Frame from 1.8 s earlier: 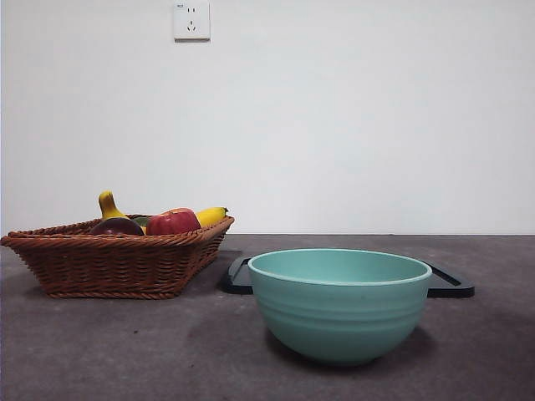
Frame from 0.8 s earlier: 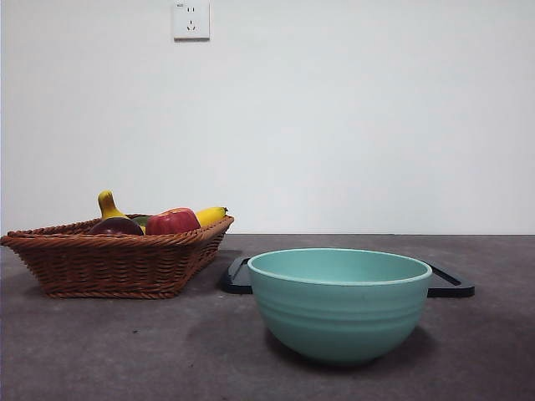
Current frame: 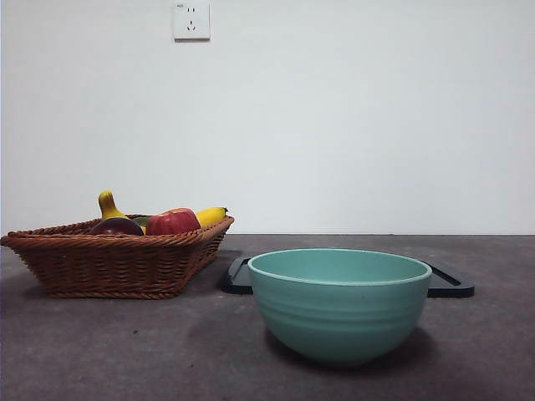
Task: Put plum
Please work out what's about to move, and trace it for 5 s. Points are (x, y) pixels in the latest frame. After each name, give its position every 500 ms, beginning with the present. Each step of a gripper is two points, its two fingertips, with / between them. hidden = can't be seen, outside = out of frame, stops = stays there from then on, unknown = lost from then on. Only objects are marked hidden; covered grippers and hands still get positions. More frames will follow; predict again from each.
dark red plum: (116, 242) (116, 242) (116, 242) (116, 242) (116, 242) (116, 242) (116, 242) (117, 235) (149, 175) (254, 144) (319, 240)
left gripper: outside outside outside outside outside (78, 180)/(137, 164) (95, 234)/(149, 225) (98, 245)/(147, 243) (131, 184)/(178, 191) (237, 158)/(290, 163) (301, 250)/(357, 262)

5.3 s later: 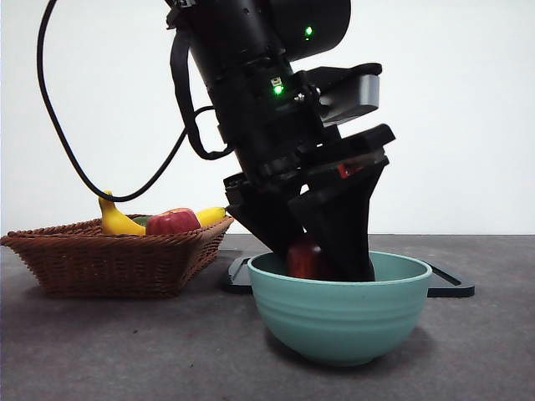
dark red plum: (329, 271) (333, 285) (335, 289) (338, 287) (338, 287) (338, 287) (338, 287) (338, 287) (340, 267) (326, 186) (337, 240)
teal bowl: (339, 304) (338, 304) (337, 305) (339, 305) (339, 305) (339, 305) (339, 305) (339, 305) (339, 283) (325, 197) (336, 249)
left gripper: (311, 282)/(364, 294) (316, 290)/(369, 306) (307, 261)/(367, 273) (228, 63)/(282, 28) (105, 79)/(152, 13) (80, 117)/(116, 17) (82, 116)/(118, 16) (85, 114)/(120, 14) stops
right gripper: outside outside outside outside outside outside (436, 162)/(482, 200) (378, 270)/(410, 273) (380, 258)/(391, 262) (365, 181)/(374, 184) (371, 234)/(379, 237)

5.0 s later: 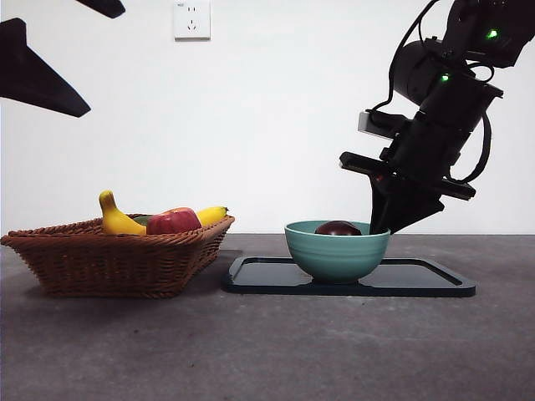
left gripper: (86, 113)/(122, 13) (86, 113)/(122, 13) (86, 113)/(122, 13) (86, 113)/(122, 13) (86, 113)/(122, 13) (129, 78)/(162, 0) (246, 80)/(298, 29) (305, 169)/(359, 146) (308, 228)/(364, 221) (310, 247)/(364, 244) (316, 243)/(358, 240)
right gripper: (371, 236)/(379, 239) (361, 207)/(390, 213) (428, 43)/(461, 48) (476, 0)/(506, 17) (502, 0)/(526, 40) (506, 0)/(529, 44) (506, 0)/(528, 44) (507, 0)/(529, 45) outside outside outside

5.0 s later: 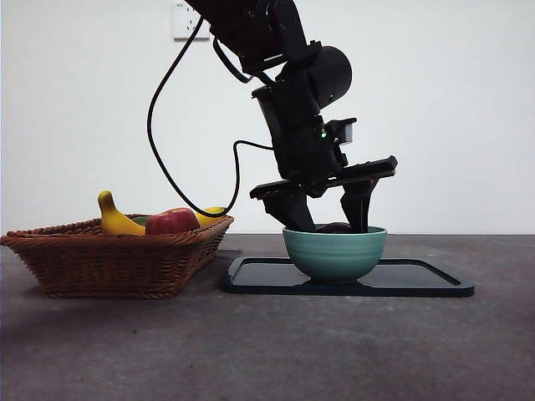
dark red plum: (336, 244) (285, 75) (173, 8) (99, 126) (109, 214) (108, 241) stops
left gripper: (318, 250)/(360, 246) (273, 85)/(310, 74) (164, 11)/(198, 7) (84, 127)/(128, 127) (94, 213)/(136, 215) (95, 243)/(141, 246) (86, 202)/(145, 199) (85, 109)/(138, 69) (74, 65)/(117, 0) (66, 66)/(105, 0) (67, 65)/(107, 0)
right gripper: outside outside outside outside outside outside outside (508, 0)/(531, 50) (508, 0)/(531, 50) (475, 26)/(504, 66) (419, 70)/(459, 92)

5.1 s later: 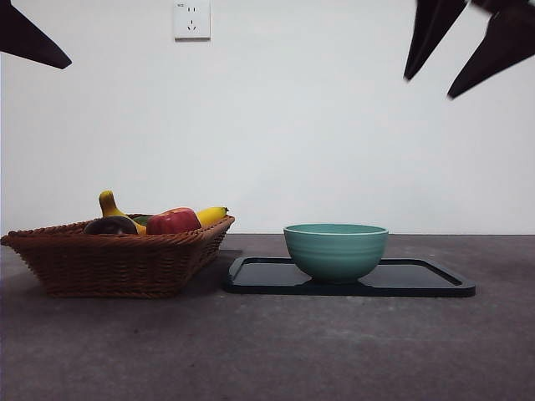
teal bowl: (335, 252) (335, 252) (335, 243) (346, 171) (359, 165) (357, 218) (337, 294) (341, 302) stops
left gripper: (68, 65)/(107, 0) (67, 66)/(106, 0) (62, 69)/(102, 0) (61, 69)/(100, 0) (61, 70)/(100, 0) (60, 70)/(99, 0) (59, 71)/(98, 0) (59, 71)/(98, 0) (58, 72)/(97, 0) (57, 73)/(96, 0) (66, 48)/(84, 10)
right gripper: (407, 79)/(450, 97) (373, 186)/(410, 196) (364, 231)/(387, 236) (386, 157)/(393, 160) (401, 144)/(410, 148) (401, 191)/(412, 195) (380, 268)/(395, 270) (369, 249)/(410, 253) (415, 87)/(457, 107) (488, 0)/(516, 28) (510, 1)/(525, 17)

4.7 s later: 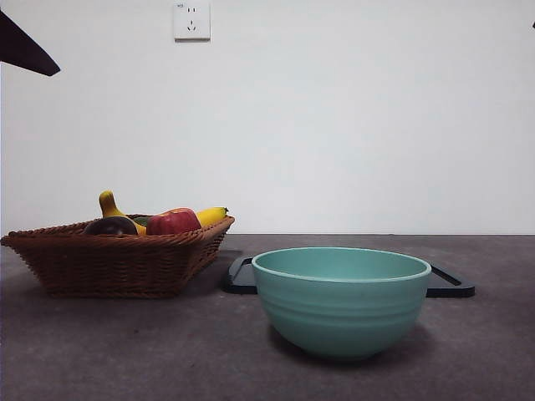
left gripper: (57, 73)/(96, 0) (69, 39)/(80, 17) (72, 33)/(77, 24) outside outside outside outside outside outside outside outside
right gripper: (514, 0)/(533, 26) (510, 2)/(521, 14) (511, 3)/(517, 11) (510, 3)/(517, 10) (510, 3)/(517, 10) (510, 3)/(517, 10) (510, 3)/(517, 10) (510, 3)/(517, 10) outside outside outside

